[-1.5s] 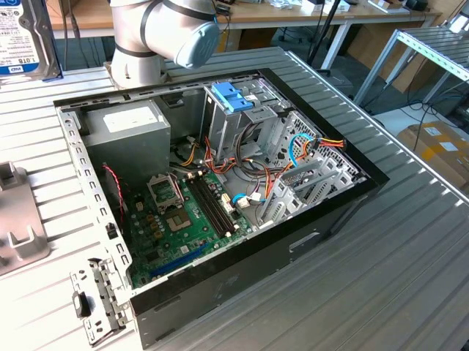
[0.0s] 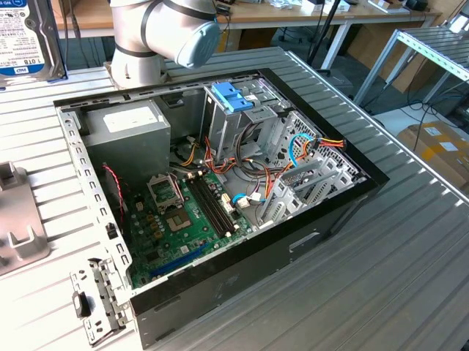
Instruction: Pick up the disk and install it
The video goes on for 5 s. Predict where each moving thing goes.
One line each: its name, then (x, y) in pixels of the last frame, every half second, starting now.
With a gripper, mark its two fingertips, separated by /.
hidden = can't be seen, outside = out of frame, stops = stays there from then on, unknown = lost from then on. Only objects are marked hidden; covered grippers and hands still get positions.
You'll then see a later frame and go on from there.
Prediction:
hard disk in blue caddy: (9, 27) (10, 27) (12, 28) (13, 28) (14, 28) (16, 29) (17, 29) (19, 29) (20, 30) stops

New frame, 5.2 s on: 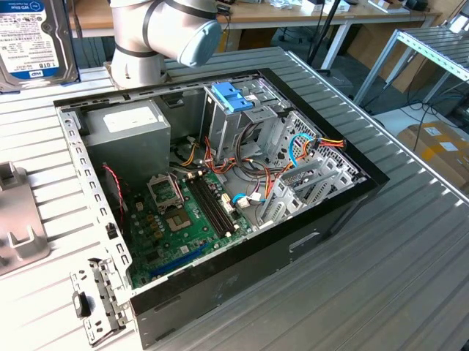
hard disk in blue caddy: (23, 31) (24, 31) (25, 31) (26, 31) (28, 32) (30, 33) (30, 33) (31, 33) stops
gripper: outside outside outside outside outside outside outside outside outside stops

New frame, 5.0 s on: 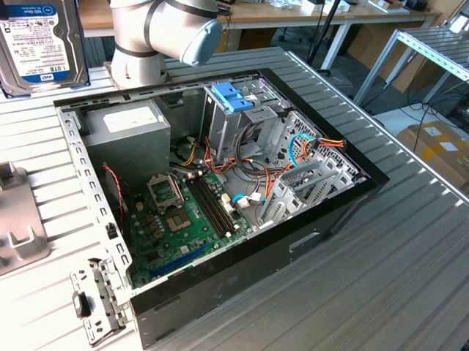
hard disk in blue caddy: (34, 34) (36, 35) (37, 35) (39, 36) (40, 36) (41, 37) (43, 37) (44, 38) (45, 38) stops
gripper: outside/(1, 24) outside/(2, 24) outside/(4, 25) (0, 13)/(5, 25) (2, 13)/(7, 26) (3, 14)/(9, 26) (5, 14)/(10, 27) (7, 15)/(12, 27) (9, 15)/(14, 28) stops

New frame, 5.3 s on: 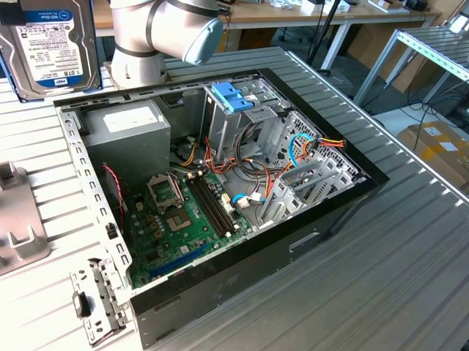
hard disk in blue caddy: (49, 39) (51, 40) (52, 41) (55, 41) (65, 45) (67, 45) (70, 45) (73, 46) (75, 46) (77, 47) (79, 47)
gripper: (13, 16)/(18, 29) (14, 17)/(19, 29) (16, 17)/(21, 30) (18, 18)/(24, 30) (30, 21)/(36, 34) (33, 22)/(39, 35) (37, 22)/(43, 35) (39, 23)/(46, 35) (41, 23)/(48, 36) (44, 23)/(51, 36) (46, 24)/(53, 36)

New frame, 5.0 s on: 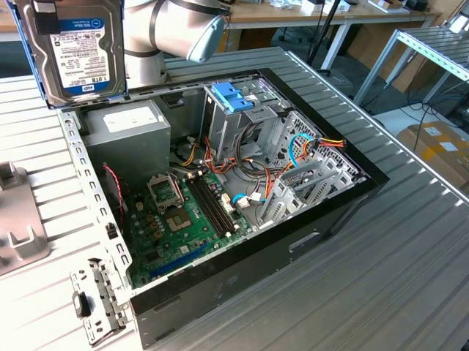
hard disk in blue caddy: (79, 47) (81, 47) (82, 47) (84, 48) (85, 48) (86, 48) (88, 48) (90, 49) (92, 49) (94, 49) (96, 49)
gripper: (46, 24)/(53, 36) (48, 24)/(55, 37) (50, 24)/(56, 37) (51, 25)/(58, 37) (53, 25)/(60, 38) (55, 25)/(61, 38) (56, 26)/(63, 38) (58, 26)/(65, 39) (60, 26)/(67, 39) (63, 27)/(70, 39) (65, 27)/(72, 40)

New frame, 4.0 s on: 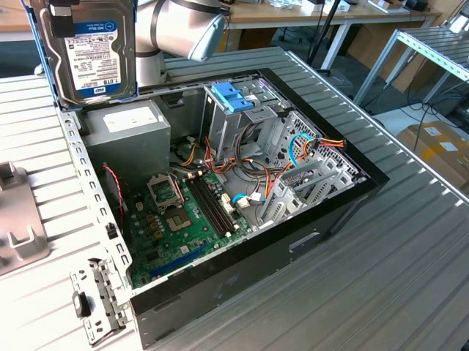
hard disk in blue caddy: (92, 49) (94, 49) (96, 49) (98, 50) (100, 50) (102, 50) (105, 50) (106, 50) (108, 50) stops
gripper: (60, 26)/(67, 39) (63, 27)/(70, 39) (65, 27)/(72, 40) (67, 27)/(75, 40) (70, 27)/(78, 40) (73, 28)/(80, 40) (75, 28)/(83, 40) (77, 28)/(85, 40) (79, 28)/(86, 40) stops

